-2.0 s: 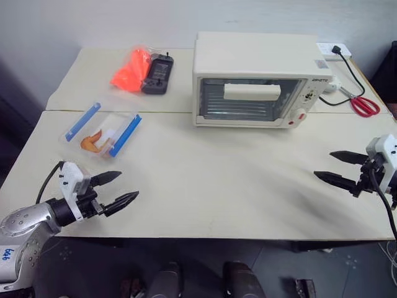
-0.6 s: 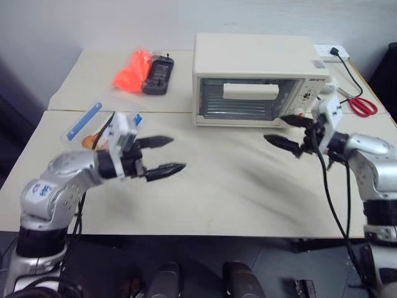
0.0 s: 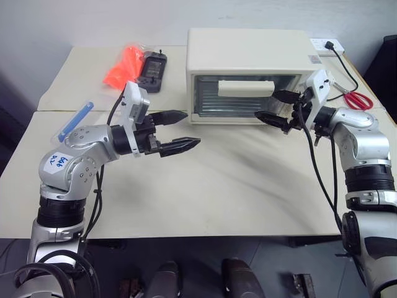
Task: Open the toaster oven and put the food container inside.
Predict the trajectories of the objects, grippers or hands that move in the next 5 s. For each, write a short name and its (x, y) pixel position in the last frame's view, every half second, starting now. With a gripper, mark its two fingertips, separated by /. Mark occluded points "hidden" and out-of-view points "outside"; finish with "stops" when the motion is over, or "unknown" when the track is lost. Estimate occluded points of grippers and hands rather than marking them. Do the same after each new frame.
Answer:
glass toaster oven door with white handle: (243, 97) (242, 103) (241, 110) (243, 118) (247, 140) (246, 146) stops
clear plastic food container with blue clips: (96, 130) (96, 130) (96, 130) (99, 129) (107, 128) (111, 127) (111, 126) (112, 126) (119, 124) (127, 121) (136, 118)
brown chicken wing: hidden hidden (86, 142) (88, 140) (96, 137) (99, 135) (99, 135) (100, 134) (106, 131) (112, 126) (118, 122)
left gripper: (188, 115)/(201, 140) (193, 99)/(200, 116) (200, 80)/(200, 87) (209, 101)/(208, 104) (220, 135)/(219, 138) (196, 143)/(195, 146) (150, 137)/(150, 142) (104, 132)/(104, 138) (96, 130)/(98, 135) (102, 127)/(103, 131) (108, 125)/(108, 128)
right gripper: (272, 94)/(254, 114) (268, 103)/(248, 122) (266, 116)/(243, 133) (274, 124)/(252, 141) (313, 133)/(294, 158) (315, 122)/(298, 149) (300, 115)/(287, 144) (285, 108)/(275, 139) (290, 110)/(279, 141) (297, 112)/(284, 142) (304, 114)/(290, 143)

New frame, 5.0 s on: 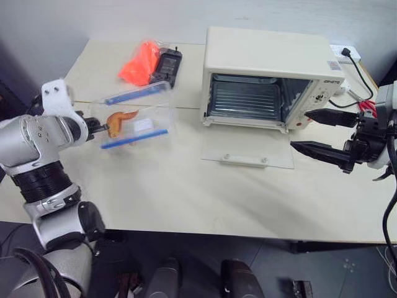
clear plastic food container with blue clips: (136, 118) (222, 138) (256, 131) (252, 129) (249, 129) (246, 130) (246, 130) (245, 130) (251, 109) (246, 99) (244, 99)
brown chicken wing: (118, 122) (198, 132) (231, 126) (230, 124) (231, 125) (232, 126) (231, 126) (231, 126) (234, 115) (231, 98) (228, 98)
left gripper: (108, 125)/(108, 128) (182, 120)/(182, 124) (215, 116)/(215, 120) (213, 117)/(213, 120) (221, 111)/(221, 115) (228, 104)/(228, 110) (218, 122)/(217, 126) (203, 150)/(202, 152) (228, 131)/(227, 133) (226, 107)/(225, 109) (212, 108)/(213, 114)
right gripper: (304, 114)/(290, 143) (316, 131)/(298, 156) (326, 140)/(305, 165) (335, 133)/(312, 157) (333, 132)/(310, 156) (331, 130)/(308, 154) (295, 147)/(282, 162) (251, 166)/(251, 169) (259, 127)/(259, 130) (254, 117)/(252, 119) (283, 138)/(278, 143)

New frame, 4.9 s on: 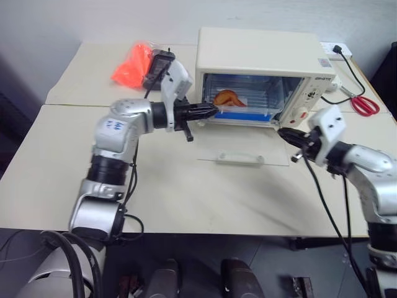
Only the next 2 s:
glass toaster oven door with white handle: (243, 145) (243, 145) (243, 145) (241, 130) (244, 104)
left gripper: (218, 108)/(218, 111) (188, 109)/(195, 128) (180, 104)/(185, 127) stops
right gripper: (279, 130)/(277, 132) (301, 171)/(280, 186) (280, 175)/(275, 178) (278, 141)/(275, 144) (281, 110)/(279, 112)

